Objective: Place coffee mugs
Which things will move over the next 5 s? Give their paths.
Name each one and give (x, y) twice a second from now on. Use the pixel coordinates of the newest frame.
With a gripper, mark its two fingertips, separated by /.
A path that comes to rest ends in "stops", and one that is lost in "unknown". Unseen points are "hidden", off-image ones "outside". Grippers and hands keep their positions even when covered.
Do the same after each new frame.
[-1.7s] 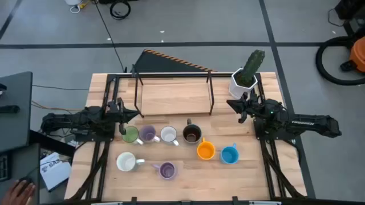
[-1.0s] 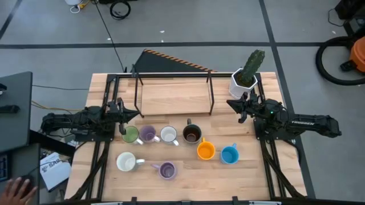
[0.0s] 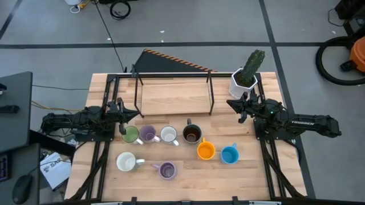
dark gray mug: (192, 133) (192, 133) (192, 133) (192, 133) (192, 133) (192, 133) (192, 133) (192, 133) (192, 133) (190, 129) (187, 119)
robot's left gripper: (140, 112)/(140, 112) (140, 112)/(140, 112) (139, 111)/(139, 111) (138, 107)/(138, 107) (132, 115)/(132, 115) (136, 116)/(136, 117) (134, 105)/(135, 105) stops
robot's right gripper: (227, 100)/(227, 100) (227, 100)/(227, 100) (227, 100)/(227, 100) (226, 101)/(226, 101) (222, 104)/(222, 104) (200, 111)/(200, 111) (197, 131)/(197, 131) (192, 147)/(191, 141) (195, 148)/(194, 142) (194, 143)/(194, 141) (196, 135)/(196, 134)

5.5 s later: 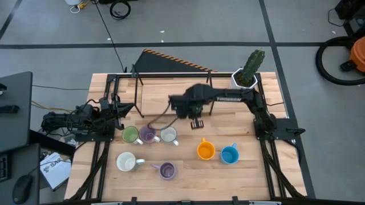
dark gray mug: (184, 109) (187, 91) (190, 82) (193, 80) (194, 79) (194, 81) (193, 82) hidden hidden hidden (200, 80)
robot's left gripper: (134, 104)/(134, 104) (135, 104)/(135, 105) (135, 104)/(135, 105) (135, 104)/(135, 105) (135, 104)/(135, 105) (135, 104)/(135, 105) (135, 104)/(135, 105) (135, 104)/(135, 105) (136, 106)/(136, 106) (134, 116)/(134, 117) (135, 109)/(135, 110)
robot's right gripper: (193, 115)/(192, 114) (194, 95)/(194, 94) (197, 91)/(197, 90) (200, 88)/(200, 87) (201, 88)/(201, 87) (202, 90)/(202, 86) (202, 91)/(201, 86) (199, 86)/(199, 79) (193, 95)/(193, 87) (190, 126)/(188, 118) (200, 135)/(199, 128)

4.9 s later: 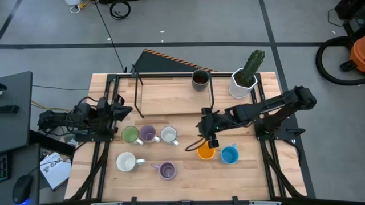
orange mug: (206, 150) (206, 150) hidden (206, 150) (205, 149) (195, 136) (186, 114) (180, 94) (177, 80) (180, 82) (182, 84)
robot's left gripper: (133, 108)/(133, 109) (145, 110)/(145, 110) (146, 109)/(146, 109) (146, 109)/(146, 110) (146, 113)/(146, 113) (149, 116)/(149, 116) (147, 111)/(147, 111) (147, 107)/(147, 108) (148, 103)/(148, 103) stops
robot's right gripper: (198, 135)/(196, 127) (206, 143)/(204, 135) (203, 158)/(202, 150) (204, 165)/(205, 157) (206, 160)/(206, 159) (198, 148)/(198, 147) (188, 115)/(188, 115) (179, 101)/(179, 100) (180, 88)/(179, 87) (183, 92)/(182, 91) (184, 93)/(184, 91)

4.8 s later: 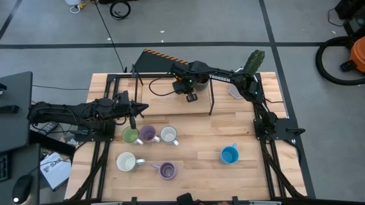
robot's left gripper: (149, 105)/(149, 105) (149, 105)/(149, 106) (154, 90)/(155, 91) (163, 79)/(163, 79) (170, 73)/(170, 74) (177, 76)/(177, 76) (178, 76)/(178, 76) (178, 75)/(178, 75) (176, 74)/(176, 75) (174, 89)/(174, 89) (177, 87)/(177, 87)
robot's right gripper: (184, 93)/(184, 92) (185, 94)/(183, 90) (186, 92)/(185, 86) (191, 100)/(191, 93) (196, 109)/(197, 102) (197, 112)/(199, 106) (198, 113)/(199, 106) (201, 116)/(202, 109) (202, 122)/(204, 116) stops

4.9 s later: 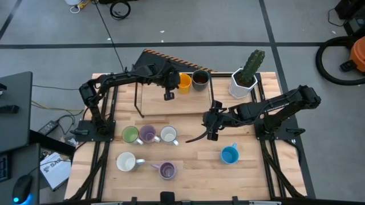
purple mug: (167, 171) (167, 171) (167, 171) (167, 171) hidden (167, 171) hidden hidden hidden hidden (185, 118)
robot's left gripper: (177, 87)/(177, 87) (172, 99)/(172, 100) (165, 132)/(165, 133) (166, 154)/(166, 154) (173, 171)/(173, 171) (177, 174)/(178, 175) (173, 174)/(179, 176) (174, 172)/(179, 174) (179, 178)/(181, 179) (191, 181)/(192, 182) (186, 141)/(186, 142)
robot's right gripper: (202, 124)/(203, 117) (202, 125)/(203, 118) (202, 124)/(202, 118) (203, 117)/(203, 110) (205, 117)/(205, 110) (206, 121)/(205, 114) (207, 120)/(207, 114) (212, 122)/(211, 115) (212, 122)/(212, 115) (214, 120)/(214, 113) (218, 117)/(219, 110)

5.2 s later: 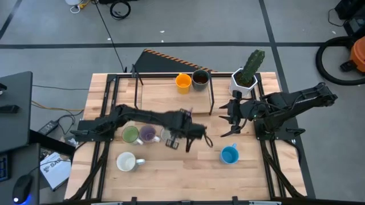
purple mug: (185, 118) hidden hidden hidden (166, 81) (167, 86) (169, 88) (169, 89) (169, 89) (168, 89) (166, 85)
robot's left gripper: (180, 128)/(179, 129) (177, 116)/(177, 117) (173, 109)/(172, 110) (158, 92)/(158, 93) (165, 85)/(165, 86) (165, 89)/(165, 91) (168, 90)/(168, 91) (170, 88)/(171, 92) (171, 87)/(171, 91) (170, 85)/(170, 92) (169, 88)/(168, 96)
robot's right gripper: (219, 116)/(219, 109) (224, 113)/(225, 106) (223, 111)/(225, 104) (221, 108)/(223, 101) (220, 105)/(222, 98) (220, 105)/(222, 98) stops

